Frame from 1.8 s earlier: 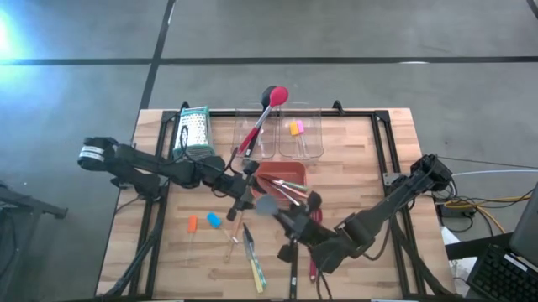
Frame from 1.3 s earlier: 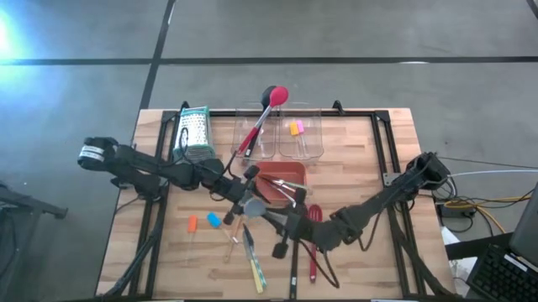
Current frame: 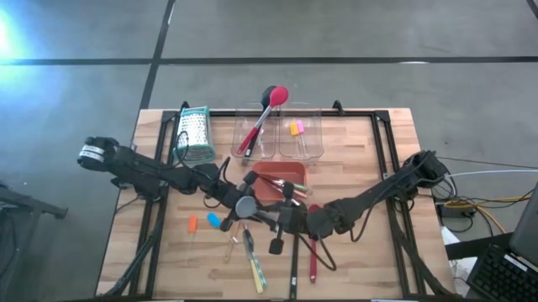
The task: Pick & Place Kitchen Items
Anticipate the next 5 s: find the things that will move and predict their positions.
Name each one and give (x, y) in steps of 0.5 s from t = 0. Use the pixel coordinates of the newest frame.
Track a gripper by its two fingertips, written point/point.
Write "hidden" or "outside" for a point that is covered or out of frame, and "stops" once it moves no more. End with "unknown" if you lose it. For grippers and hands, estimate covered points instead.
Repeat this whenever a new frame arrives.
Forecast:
gray-blue silicone spoon: (250, 216) (250, 215) (252, 205) (254, 165) (256, 117) (261, 121) (261, 125) stops
robot's left gripper: (268, 213)/(263, 222) (268, 217)/(266, 220) (268, 210)/(267, 213) (263, 147)/(263, 150) (255, 118)/(256, 120) (261, 123)/(263, 124) (258, 131)/(260, 133) (256, 132)/(258, 135) (254, 123)/(259, 129) (249, 116)/(254, 123) (248, 152)/(246, 165)
robot's right gripper: (251, 211)/(251, 209) (250, 212)/(250, 209) (264, 215)/(266, 206) (282, 201)/(287, 193) (300, 185)/(305, 179) (303, 184)/(309, 178) stops

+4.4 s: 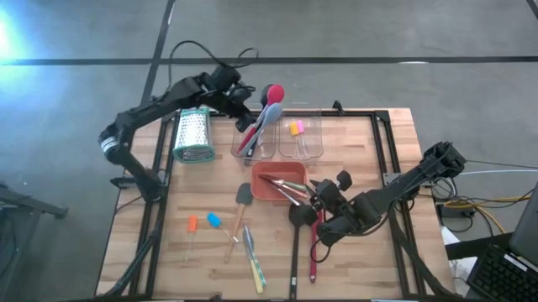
robot's left gripper: (250, 114)/(255, 121) (249, 145)/(248, 158) (238, 176)/(234, 191) (235, 195)/(230, 209) (220, 204)/(217, 217) (213, 219)/(208, 231) (216, 217)/(211, 228) (218, 214)/(213, 225) (219, 217)/(214, 228) (216, 221)/(213, 226) (217, 218)/(216, 220)

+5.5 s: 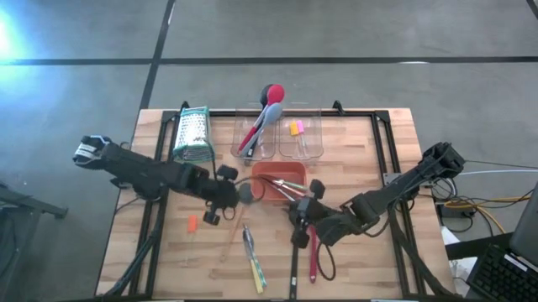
blue basting brush: (239, 204) (256, 194) (272, 193) (273, 193) (274, 193) (274, 193) (297, 160) (306, 135) (303, 136) stops
robot's left gripper: (235, 200)/(235, 201) (250, 190)/(249, 191) (258, 185)/(258, 186) (259, 187)/(259, 188) (259, 187)/(258, 188) (253, 170)/(250, 181) (241, 158)/(242, 170) (240, 162)/(242, 174) stops
robot's right gripper: (282, 207)/(283, 203) (278, 210)/(280, 204) (282, 208)/(284, 199) (282, 199)/(284, 192) (282, 198)/(282, 198) (289, 198)/(289, 198) (308, 167)/(308, 167) (310, 139)/(310, 139) (306, 136)/(306, 136) (306, 139)/(306, 139) (306, 146)/(306, 146)

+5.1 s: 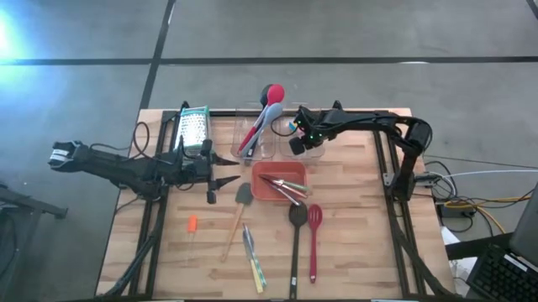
robot's left gripper: (239, 164)/(240, 175) (239, 164)/(240, 176) (239, 164)/(240, 176) (239, 169)/(239, 180) (236, 176)/(236, 187) (233, 196)/(230, 207) (231, 202)/(228, 212) (230, 202)/(227, 212) (234, 209)/(230, 219) (241, 232)/(234, 240) (245, 261)/(236, 268)
robot's right gripper: (306, 147)/(306, 147) (305, 147)/(308, 146) (299, 143)/(306, 140) (299, 135)/(305, 132) (305, 173)/(308, 169) (309, 217)/(312, 211) (306, 228)/(310, 224) (306, 234)/(311, 230) (297, 240)/(303, 236) (288, 247)/(291, 243) (284, 248)/(287, 243)

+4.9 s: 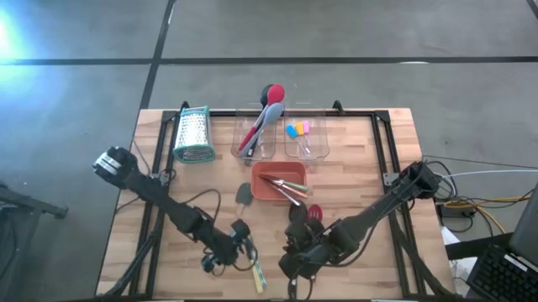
yellow-handled knife: (253, 263) (253, 263) (253, 263) (253, 263) (251, 263) (247, 265) (244, 266) (245, 264) (250, 253) (254, 236) (260, 218)
knife with teal patterned handle: (255, 255) (255, 255) (255, 255) (255, 255) (257, 253) (260, 250) stops
robot's left gripper: (243, 254)/(236, 262) (253, 271)/(245, 278) (255, 274)/(247, 280) (255, 274)/(248, 280) (257, 271)/(250, 277) (254, 272)/(248, 278) (249, 273)/(247, 274) (250, 272)/(247, 274) (257, 260)/(255, 262) (267, 245)/(265, 247) (277, 225)/(276, 228)
robot's right gripper: (284, 248)/(287, 244) (283, 248)/(286, 244) (282, 249)/(285, 245) (282, 251)/(284, 247) (282, 251)/(284, 247) (282, 249)/(284, 246) (282, 249)/(284, 245) (282, 249)/(284, 246) (280, 258)/(281, 255) (283, 262)/(284, 259) (277, 252)/(278, 249)

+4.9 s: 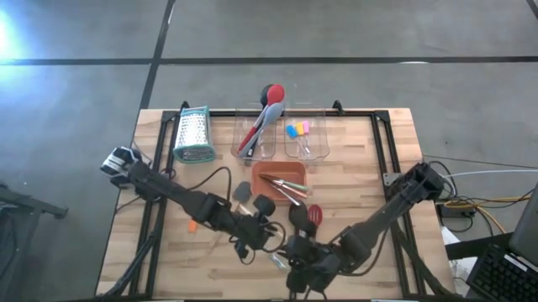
yellow-handled knife: (258, 222) (270, 200) (277, 188) (279, 184) stops
robot's left gripper: (276, 230)/(274, 232) (281, 203)/(280, 206) (293, 187)/(293, 189) (286, 194)/(285, 197) (290, 187)/(289, 190) (289, 187)/(288, 189) (290, 176)/(285, 188) (275, 161)/(271, 175) (252, 150)/(252, 165) stops
robot's right gripper: (278, 252)/(279, 249) (287, 225)/(287, 222) (327, 187)/(329, 185) (329, 179)/(331, 177) (329, 180)/(331, 177) (329, 180)/(331, 178) (329, 181)/(331, 179) (319, 207)/(321, 205) (323, 238)/(325, 237) (312, 238)/(321, 238) (312, 234)/(319, 234)

